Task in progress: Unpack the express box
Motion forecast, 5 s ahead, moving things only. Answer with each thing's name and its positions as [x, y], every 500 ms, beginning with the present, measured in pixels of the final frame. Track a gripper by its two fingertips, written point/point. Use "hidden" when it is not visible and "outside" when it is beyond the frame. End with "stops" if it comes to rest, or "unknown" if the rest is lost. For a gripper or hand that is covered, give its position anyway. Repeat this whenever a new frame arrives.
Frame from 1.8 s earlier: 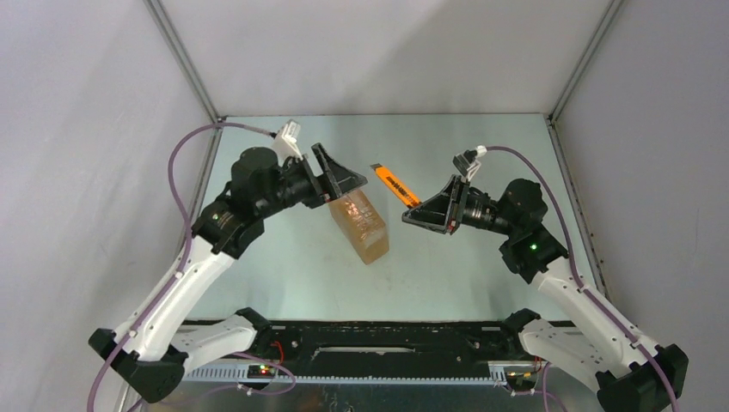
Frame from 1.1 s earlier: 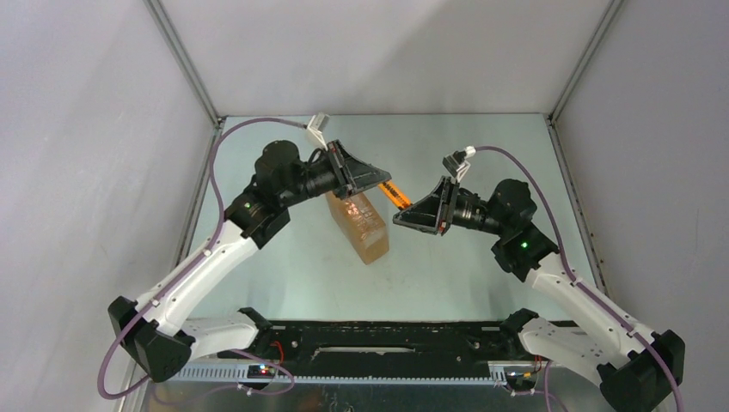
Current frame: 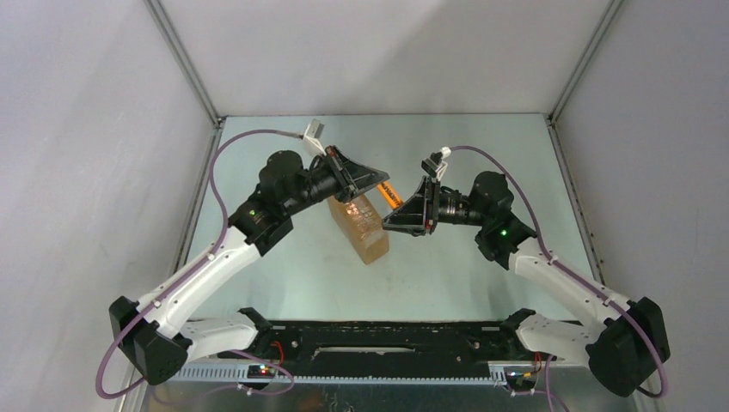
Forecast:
orange utility knife: [396, 203] [395, 201] [396, 201] [405, 230] [405, 252] [400, 256] [399, 259] [396, 261] [395, 261] stops
robot's left gripper: [387, 177]/[388, 176] [387, 176]/[387, 176] [388, 176]/[389, 175] [343, 219]/[372, 204] [330, 222]/[361, 207] [336, 222]/[361, 209] [342, 221]/[354, 214] stops
robot's right gripper: [382, 221]/[382, 224] [380, 220]/[381, 223] [381, 221]/[381, 222] [399, 250]/[400, 252] [394, 275]/[395, 277] [390, 275]/[391, 277] [391, 279]/[392, 281] [388, 283]/[389, 285] [386, 281]/[387, 283] stops

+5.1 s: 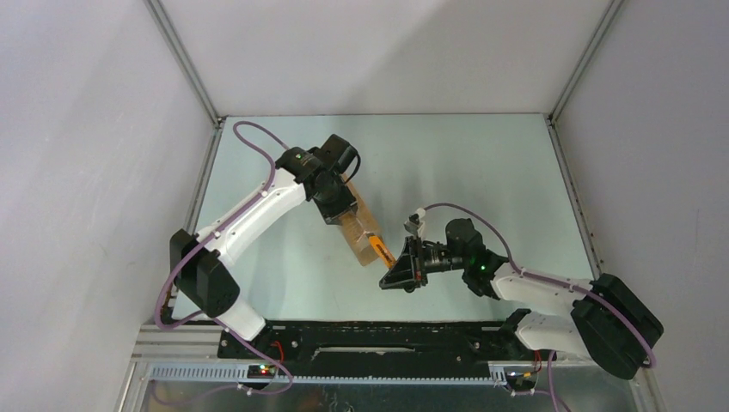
robot's right gripper: [379, 282]/[380, 284] [377, 286]/[378, 288] [372, 290]/[373, 292] [366, 304]/[367, 305] [372, 295]/[373, 296] stops

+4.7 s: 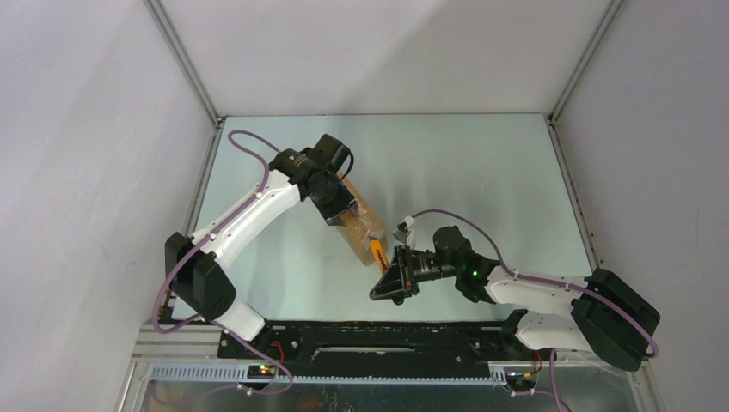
orange utility knife: [386, 269] [384, 269] [385, 271] [393, 260] [400, 248] [403, 235] [405, 222] [406, 212] stops
robot's left gripper: [346, 222]/[356, 215] [346, 222]/[356, 215] [346, 222]/[356, 215] [347, 222]/[357, 215] [339, 224]/[366, 206] [344, 193]/[369, 170] [347, 190]/[370, 181] [387, 192]/[401, 201] [404, 192]/[404, 192] [402, 186]/[403, 186] [401, 184]/[402, 184]
robot's right gripper: [369, 294]/[371, 296] [369, 294]/[370, 295] [370, 296]/[372, 297] [372, 297]/[374, 298] [387, 266]/[390, 264] [404, 249]/[409, 245] [393, 238]/[395, 235] [386, 247]/[387, 244] [385, 250]/[387, 236] [385, 224]/[385, 222] [385, 217]/[385, 216]

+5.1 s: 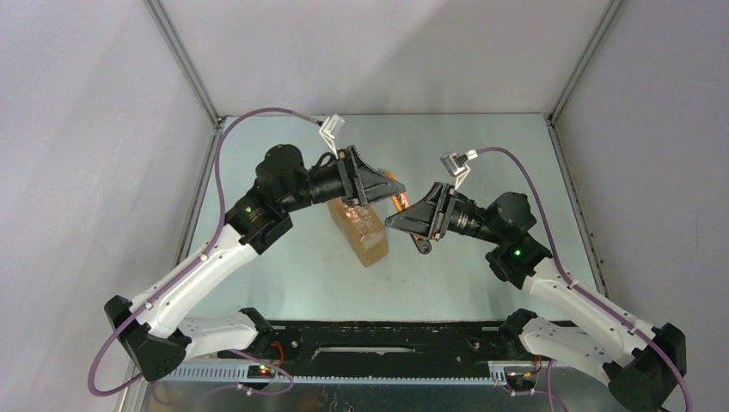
orange utility knife: [407, 213] [408, 243] [399, 264] [397, 265] [394, 265] [394, 267] [391, 270] [387, 274] [384, 278] [379, 279] [370, 282]
robot's left gripper: [393, 184]/[404, 184] [322, 181]/[353, 170] [326, 208]/[351, 198] [340, 224]/[359, 215] [343, 226]/[355, 219] [343, 228]/[354, 222] [342, 230]/[353, 224] stops
robot's right gripper: [386, 219]/[386, 218] [389, 266]/[390, 267] [383, 271]/[385, 272] [381, 272]/[383, 273] [380, 272]/[381, 273] [378, 273]/[379, 274] [375, 280]/[376, 281] [370, 284]/[371, 285] [369, 286]/[369, 288] [364, 289]/[365, 290] [357, 293]/[358, 295]

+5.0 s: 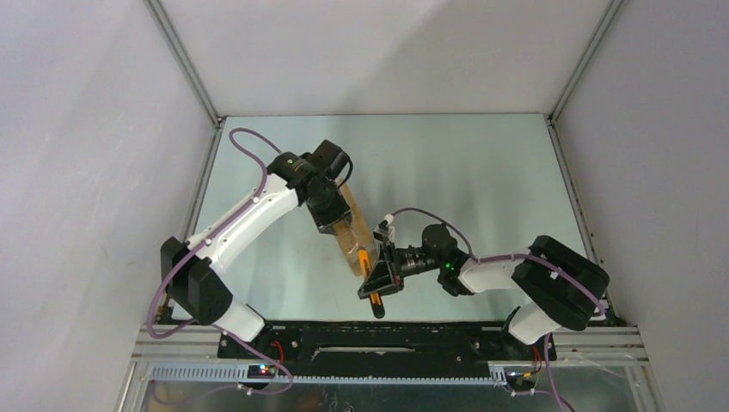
taped brown cardboard box: [350, 230] [348, 229] [347, 228] [346, 228] [346, 228] [346, 227] [345, 227] [344, 226] [347, 224] [353, 217] [360, 215]
orange utility knife: [370, 282] [365, 285] [363, 286] [364, 286] [366, 287] [367, 285] [368, 282] [369, 279] [378, 273] [399, 251] [397, 251]
robot's left gripper: [338, 231]/[349, 225] [334, 234]/[345, 227] [332, 234]/[343, 228] [335, 233]/[345, 226] [335, 235]/[345, 227] [340, 233]/[348, 224] [336, 235]/[345, 226] [339, 233]/[346, 223] [346, 234]/[353, 225] [339, 221]/[349, 215] [312, 204]/[334, 192]
robot's right gripper: [357, 293]/[358, 295] [351, 297]/[352, 298] [350, 298]/[350, 300] [353, 298]/[354, 299] [355, 302]/[357, 302] [361, 296]/[363, 296] [356, 299]/[358, 299] [358, 293]/[360, 293] [368, 290]/[370, 290] [388, 263]/[391, 263] [389, 262]/[393, 261]

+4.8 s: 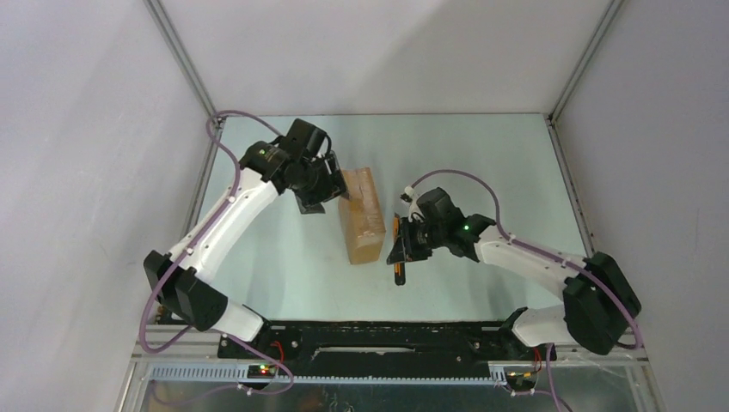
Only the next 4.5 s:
orange utility knife: [399, 249] [393, 254] [383, 266] [409, 248] [440, 217] [425, 196] [409, 175] [402, 183] [408, 203] [423, 201]
robot's left gripper: [324, 209]/[348, 197] [299, 206]/[319, 190] [307, 204]/[327, 187] [353, 193]/[379, 182] [307, 194]/[337, 184] [322, 269]/[347, 260] [327, 260]/[347, 246] [314, 255]/[335, 240] [312, 242]/[334, 226] [296, 242]/[324, 224]
robot's right gripper: [389, 260]/[392, 260] [386, 262]/[389, 262] [375, 276]/[379, 275] [377, 279]/[380, 278] [430, 226]/[435, 226] [419, 191]/[424, 191] [404, 157]/[408, 157] [402, 191]/[406, 192] [391, 211]/[395, 211] [417, 207]/[421, 207]

